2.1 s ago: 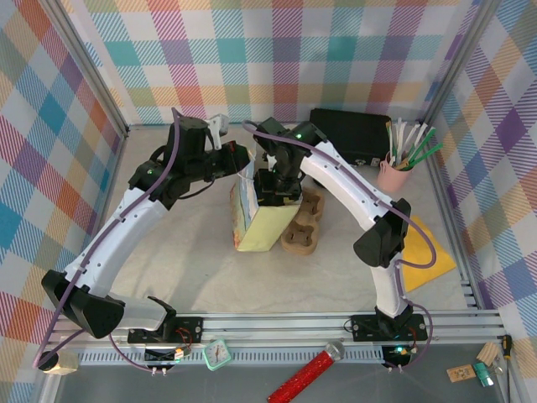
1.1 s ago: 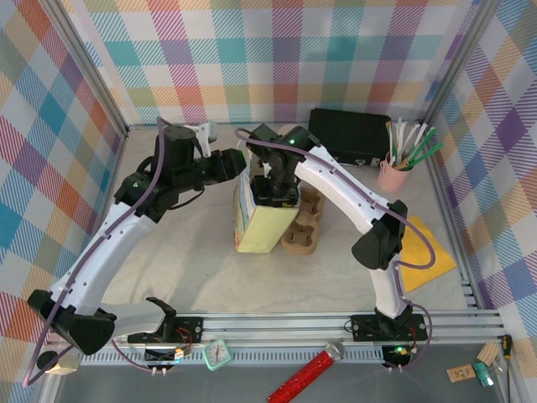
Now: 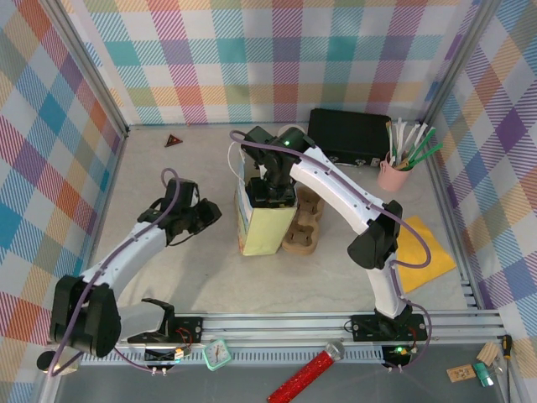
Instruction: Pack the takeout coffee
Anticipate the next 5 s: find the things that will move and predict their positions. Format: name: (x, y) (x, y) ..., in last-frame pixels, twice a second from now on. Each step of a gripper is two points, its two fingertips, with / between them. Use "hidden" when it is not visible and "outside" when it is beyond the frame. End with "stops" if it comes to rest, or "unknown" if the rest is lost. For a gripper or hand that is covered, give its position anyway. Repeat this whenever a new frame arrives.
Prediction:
paper gift bag: (265, 207) (269, 208) (272, 209) (276, 210) stops
robot's left gripper: (215, 217)/(219, 214) (239, 219)/(242, 218) (250, 220)/(252, 219) (224, 209)/(235, 203) (207, 200)/(225, 192) (195, 195)/(222, 183) stops
robot's right gripper: (255, 209)/(276, 207) (257, 209)/(279, 207) (262, 211)/(283, 208) (262, 211)/(283, 208) (262, 213)/(284, 210) (261, 214)/(283, 210) (264, 217)/(285, 214) stops

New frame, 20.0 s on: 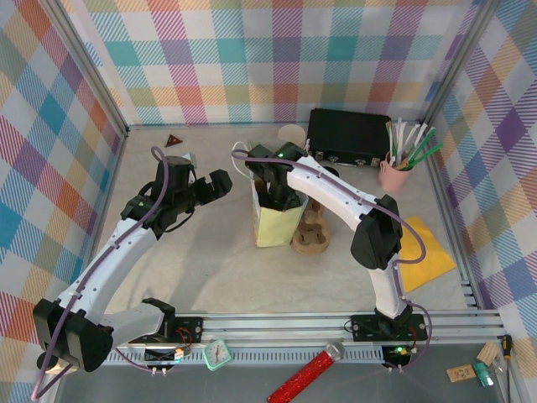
robot's left gripper: (199, 192)/(225, 180) (199, 192)/(225, 180) (199, 192)/(226, 180) (199, 193)/(225, 180) (199, 193)/(225, 180) (199, 193)/(225, 180) (199, 193)/(225, 180) (199, 193)/(225, 181) (199, 189)/(226, 177) (199, 165)/(225, 154) (242, 129)/(242, 129)
robot's right gripper: (268, 220)/(288, 218) (268, 218)/(288, 216) (266, 213)/(287, 211) (266, 210)/(287, 207) (266, 206)/(287, 204) (267, 204)/(288, 202) (268, 202)/(290, 200) (273, 189)/(295, 187) (273, 185)/(295, 183) (277, 177)/(300, 175) (275, 174)/(298, 173)

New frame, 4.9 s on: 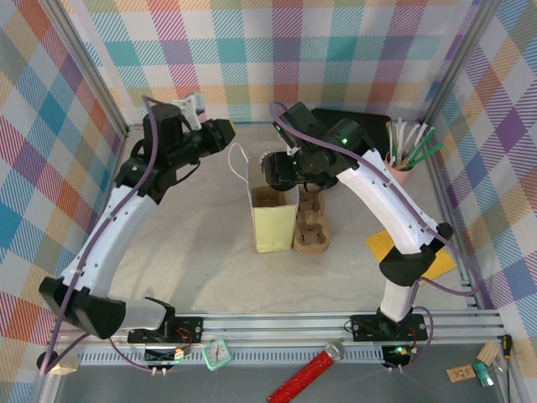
robot's left gripper: (230, 128)/(234, 127) (270, 135)/(270, 135) (271, 132)/(271, 132) (274, 147)/(274, 147) (272, 149)/(272, 149) (273, 150)/(273, 150) (272, 155)/(272, 155) (271, 157)/(271, 157) (271, 159)/(271, 159) (269, 161)/(270, 161) (245, 147)/(264, 143)

